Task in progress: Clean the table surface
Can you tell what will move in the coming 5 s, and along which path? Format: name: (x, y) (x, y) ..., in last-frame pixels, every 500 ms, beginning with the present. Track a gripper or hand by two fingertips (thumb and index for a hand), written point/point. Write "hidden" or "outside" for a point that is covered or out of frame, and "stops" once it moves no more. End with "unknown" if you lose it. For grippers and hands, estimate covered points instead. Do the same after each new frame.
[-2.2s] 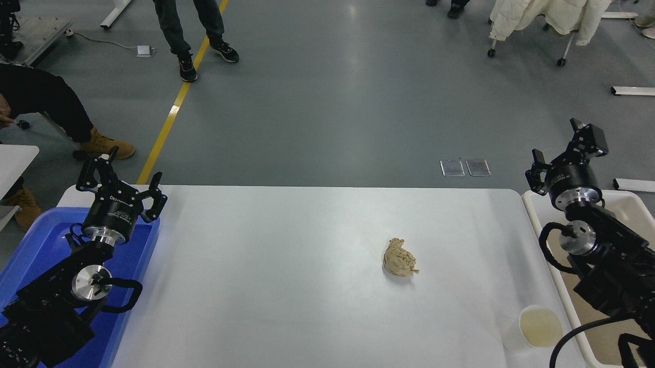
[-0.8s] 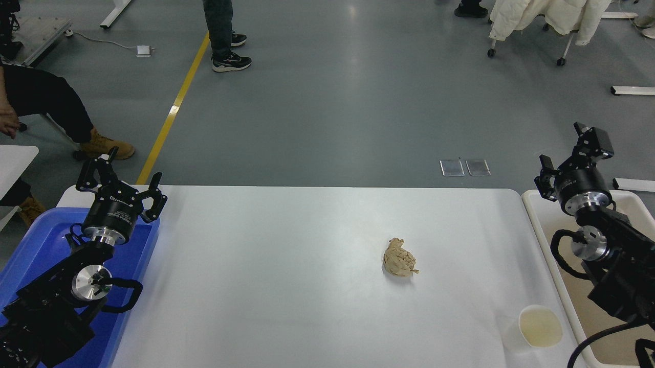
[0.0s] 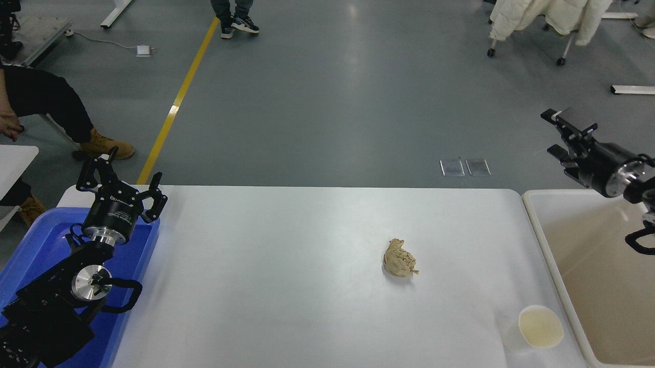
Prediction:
white paper cup: (533, 329) (533, 329) (533, 329) (533, 329) (533, 329) (535, 325) (528, 302) (511, 223) (560, 188) (627, 168) (633, 228)
robot's right gripper: (539, 116)/(547, 145) (518, 202)/(550, 202) (575, 283)/(608, 273) (559, 317)/(589, 304) (540, 326)/(565, 314) (542, 323)/(542, 323) (540, 311)/(540, 311) (515, 237)/(515, 237) (546, 127)/(546, 127) (634, 159)/(634, 159) (650, 232)/(651, 233)

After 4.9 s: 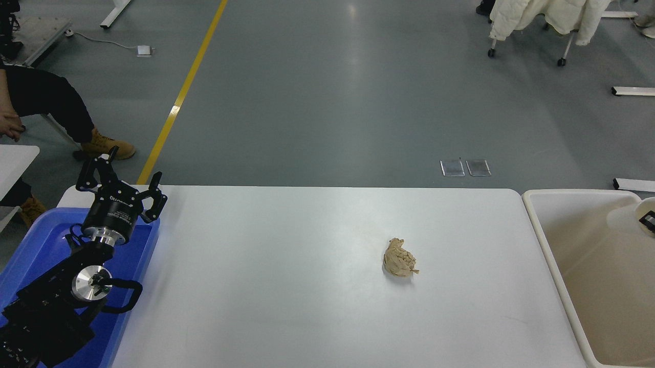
white paper cup: (636, 219) (620, 264) (577, 298) hidden hidden hidden hidden hidden hidden hidden hidden
robot's right gripper: (651, 219)/(653, 221) (630, 267)/(632, 269) (614, 263)/(649, 294) (607, 244)/(638, 276) (619, 144)/(632, 180) (631, 32)/(604, 77) (621, 21)/(572, 61) (576, 103)/(534, 132) (582, 108)/(542, 137) (502, 94)/(498, 131) (405, 159)/(433, 168)

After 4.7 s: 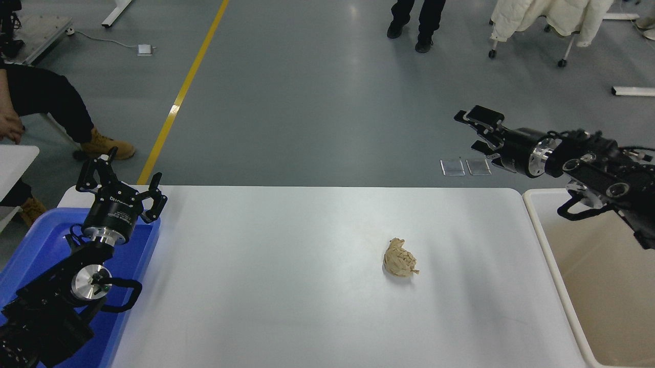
crumpled brown paper ball: (400, 259) (400, 259) (400, 259) (400, 259) (399, 259) (404, 255) (403, 225) (408, 157) (480, 89) (573, 70) (643, 97)
human hand on the left: (26, 127)/(20, 142) (25, 127)/(19, 142) (25, 127)/(19, 142) (25, 128)/(19, 142) (25, 128)/(19, 143) (25, 128)/(20, 142) (25, 128)/(20, 142) (22, 128)/(15, 143) (17, 103)/(9, 114) (9, 72)/(6, 83) (3, 49)/(7, 63)
robot's right gripper: (455, 115)/(470, 142) (381, 195)/(411, 191) (371, 242)/(400, 228) (376, 264)/(404, 250) (382, 267)/(409, 254) (398, 261)/(398, 261) (395, 233)/(395, 233) (400, 151)/(400, 151) (448, 67)/(448, 67) (583, 49)/(583, 49) outside

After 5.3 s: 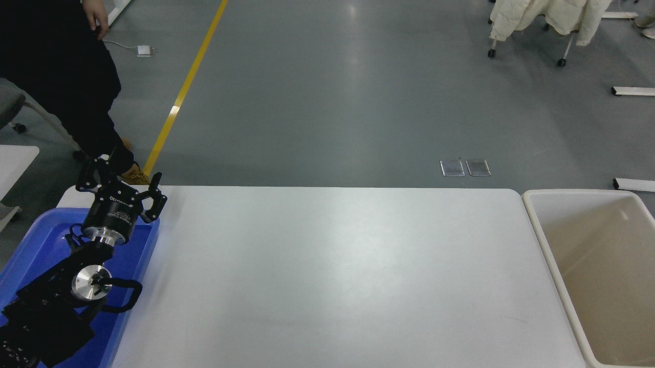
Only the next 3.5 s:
crumpled brown paper ball: hidden (653, 236) (631, 258) (627, 264) hidden hidden hidden hidden
human hand on the left: outside (157, 54)/(164, 67) (160, 83)/(159, 94) (244, 85)/(240, 93) (372, 128)/(371, 136) (407, 128)/(402, 140) (437, 127)/(428, 141) (453, 149)/(444, 158)
human hand on the right: (93, 30)/(100, 39) (168, 35)/(175, 46) (250, 10)/(254, 16) (325, 58)/(327, 67) outside outside (624, 87)/(632, 100) (606, 116)/(612, 128)
robot's right gripper: outside outside (634, 247)/(639, 254) (618, 240)/(642, 277) (615, 214)/(629, 252) (624, 121)/(610, 161) (639, 23)/(590, 66) (626, 77)/(575, 107)

